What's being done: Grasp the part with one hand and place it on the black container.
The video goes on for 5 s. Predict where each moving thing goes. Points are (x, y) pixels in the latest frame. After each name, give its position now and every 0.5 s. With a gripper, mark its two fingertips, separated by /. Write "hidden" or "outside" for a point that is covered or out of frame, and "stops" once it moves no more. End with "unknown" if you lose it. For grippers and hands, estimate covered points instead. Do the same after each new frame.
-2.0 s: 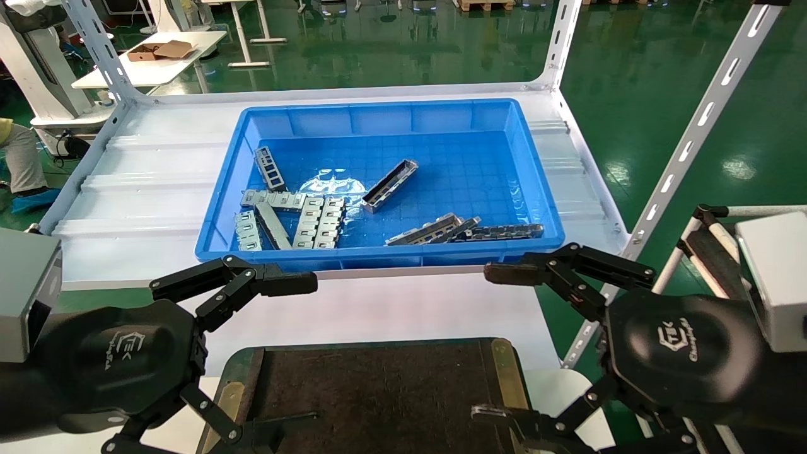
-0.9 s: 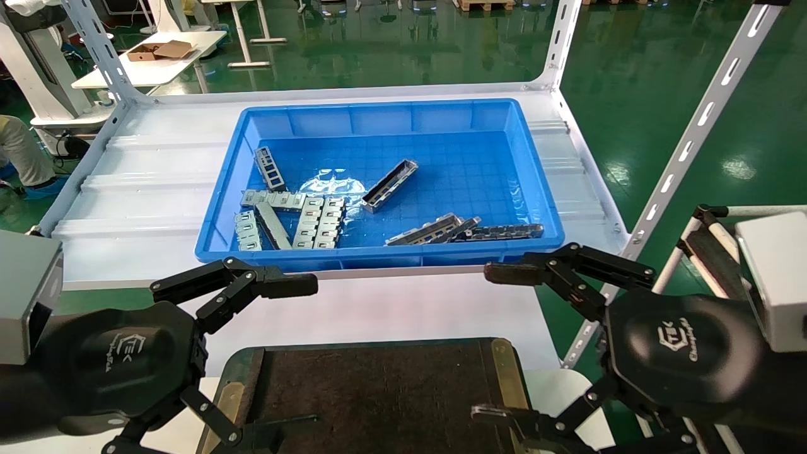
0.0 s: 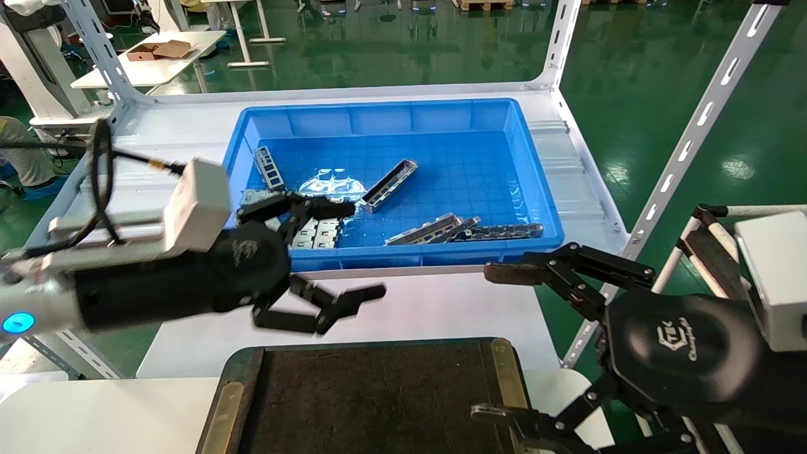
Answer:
slotted metal part: (390, 185) (390, 185) (390, 185) (390, 185) (390, 185) (390, 185) (398, 177) (420, 157) (440, 146) (450, 197) (465, 284)
robot's left gripper: (374, 278)/(352, 212) (396, 177)/(364, 135) (398, 169)/(365, 137) (397, 188)/(364, 159) (393, 202)/(360, 176) (389, 204)/(361, 184) (386, 198)/(371, 188) (399, 164)/(390, 158) (424, 169)/(415, 161) (430, 211)/(422, 201) (440, 311)/(434, 298)
robot's right gripper: (526, 401)/(527, 291) (526, 401)/(527, 291) (526, 401)/(527, 291) (526, 401)/(527, 291) (525, 400)/(526, 292) (516, 386)/(518, 300) (506, 360)/(508, 319) (504, 344)/(504, 333) stops

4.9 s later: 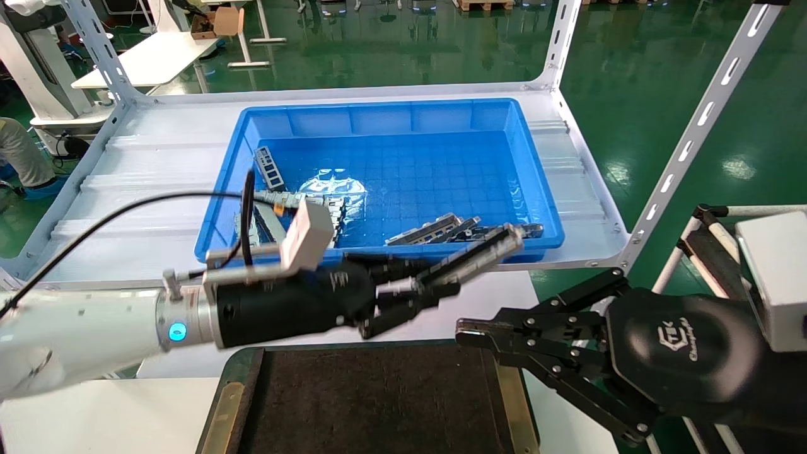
slotted metal part: (469, 260) (449, 382) (430, 382) (417, 371) (415, 366) (409, 373) (410, 377) (410, 380) stops
robot's left gripper: (440, 284)/(433, 272) (433, 396)/(425, 383) (423, 404)/(413, 397) (420, 384)/(410, 382) (418, 378)/(408, 378) (412, 385)/(402, 385) (412, 391)/(401, 392) (412, 397)/(401, 398) (426, 396)/(406, 398) (424, 394)/(391, 391) (419, 416)/(382, 397)
robot's right gripper: (504, 341)/(504, 335) (504, 341)/(504, 335) (504, 341)/(504, 335) (504, 341)/(504, 335) (504, 341)/(504, 335) (504, 341)/(504, 335) (504, 341)/(504, 335) (504, 343)/(504, 333) (506, 360)/(508, 318) (516, 386)/(518, 300) (524, 399)/(526, 292)

